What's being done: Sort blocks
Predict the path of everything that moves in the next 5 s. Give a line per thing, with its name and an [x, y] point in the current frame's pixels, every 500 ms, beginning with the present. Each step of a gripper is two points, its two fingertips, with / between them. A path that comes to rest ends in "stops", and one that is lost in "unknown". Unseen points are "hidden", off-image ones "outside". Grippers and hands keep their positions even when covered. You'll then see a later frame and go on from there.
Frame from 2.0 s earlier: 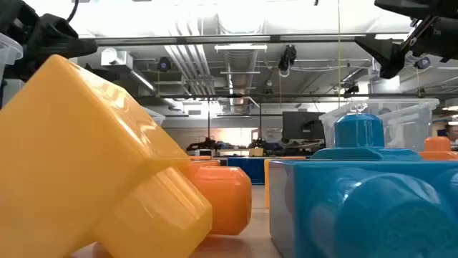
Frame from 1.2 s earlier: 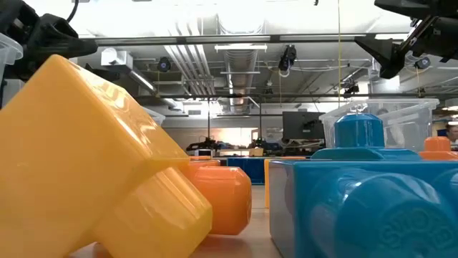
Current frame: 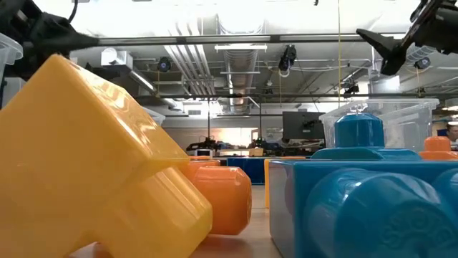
left gripper: [99, 42]/[96, 40] [83, 39]/[87, 34] [66, 4]/[72, 4] outside outside [138, 25]/[155, 4] [135, 39]/[159, 21] [132, 61]/[159, 43] [134, 87]/[162, 75] [139, 111]/[169, 112] [139, 133]/[168, 139]
right gripper: [356, 30]/[379, 0] [356, 4]/[378, 0] outside outside outside outside [298, 17]/[301, 0] outside outside outside outside

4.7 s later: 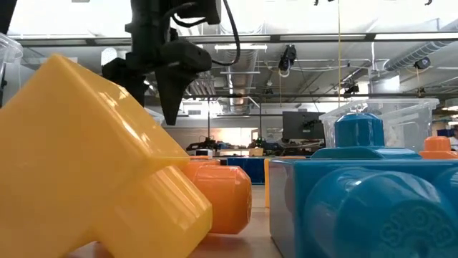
small yellow block: hidden hidden hidden hidden hidden hidden hidden [177, 84] [171, 42] [141, 65] hidden
left gripper: [140, 120]/[171, 125] [139, 141]/[167, 148] [138, 161]/[163, 170] [138, 166]/[159, 176] [145, 162]/[163, 169] [151, 157]/[167, 162] [157, 152]/[170, 156] [174, 79]/[194, 80] [164, 37]/[189, 33] [131, 59]/[156, 56] [127, 51]/[154, 44]

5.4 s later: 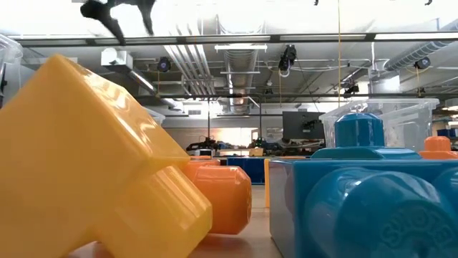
small orange block: [292, 173] [292, 173] [292, 173] [292, 173] [292, 173] [292, 173] [292, 173] [298, 151] [305, 124] [323, 99] [341, 77]
left gripper: [123, 44]/[152, 35] [123, 33]/[142, 20] [132, 35]/[140, 12] [126, 41]/[134, 16] [121, 44]/[130, 21] [121, 44]/[131, 23] [122, 45]/[132, 24] [122, 45]/[132, 25] [122, 46]/[132, 26] [127, 45]/[139, 23] [134, 43]/[148, 20]
right gripper: outside [261, 22]/[254, 12] [273, 56]/[256, 44] [306, 97]/[280, 90] [312, 141]/[280, 134] [312, 154]/[274, 149] [312, 169]/[273, 167] [315, 153]/[281, 154] [318, 128]/[292, 133] [333, 103]/[310, 108] [349, 80]/[329, 85]

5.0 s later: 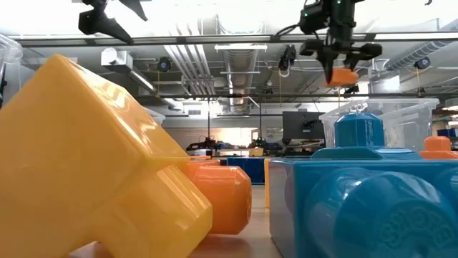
blue block: [255, 171] [255, 171] [255, 171] [255, 171] [255, 171] [255, 171] [255, 171] [255, 171] [256, 170] [264, 160] [260, 130]
left gripper: [133, 44]/[147, 21] [147, 39]/[162, 15] [166, 44]/[177, 23] [207, 58]/[203, 34] [240, 103]/[235, 81] [239, 141]/[236, 124] [252, 157]/[256, 147] [265, 175]/[262, 166] [263, 182]/[261, 173] [262, 172]/[261, 163] [251, 138]/[248, 131]
right gripper: [348, 79]/[328, 84] [355, 92]/[336, 96] [343, 84]/[326, 85] [330, 64]/[314, 61] [334, 59]/[318, 56] [340, 55]/[324, 51] [343, 59]/[326, 56] [348, 67]/[331, 64] stops

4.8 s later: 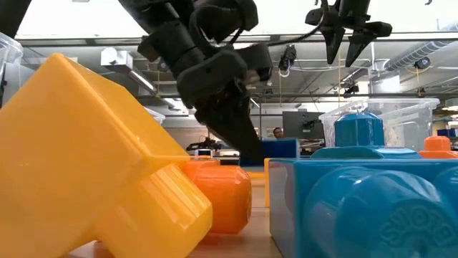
blue block: [269, 153] [240, 83] hidden hidden hidden hidden hidden hidden hidden hidden hidden
left gripper: [262, 165]/[260, 156] [229, 85]/[222, 82] outside outside outside outside outside [149, 69]/[155, 80] [119, 107]/[136, 116] [117, 126]/[142, 128] [100, 144]/[142, 140]
right gripper: [348, 67]/[330, 64] [347, 67]/[329, 64] [337, 66]/[320, 63] [335, 66]/[318, 63] [334, 66]/[318, 63] stops

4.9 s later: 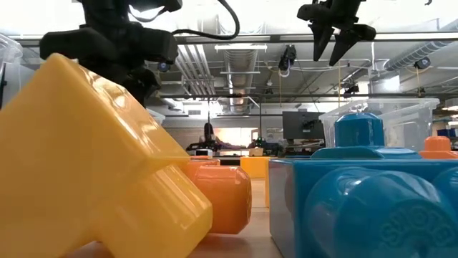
long orange block: hidden hidden hidden hidden hidden [227, 61] [237, 50] [244, 49] [271, 56] [297, 63] [325, 71]
left gripper: [106, 139]/[143, 136] [79, 163]/[137, 156] [78, 177]/[131, 171] [100, 158]/[127, 153] [171, 107]/[179, 100] [231, 64]/[224, 55] [242, 53]/[234, 44] [244, 52]/[235, 44] [239, 55]/[229, 51] [234, 58]/[224, 58] [227, 63]/[217, 65]
right gripper: [331, 66]/[316, 62] [331, 66]/[316, 62] [331, 66]/[316, 62] [331, 66]/[316, 62] [315, 63]/[298, 50] [296, 59]/[276, 37] [266, 54]/[246, 25] [257, 58]/[241, 31] [283, 59]/[266, 43] [308, 61]/[291, 55] [335, 64]/[318, 68]

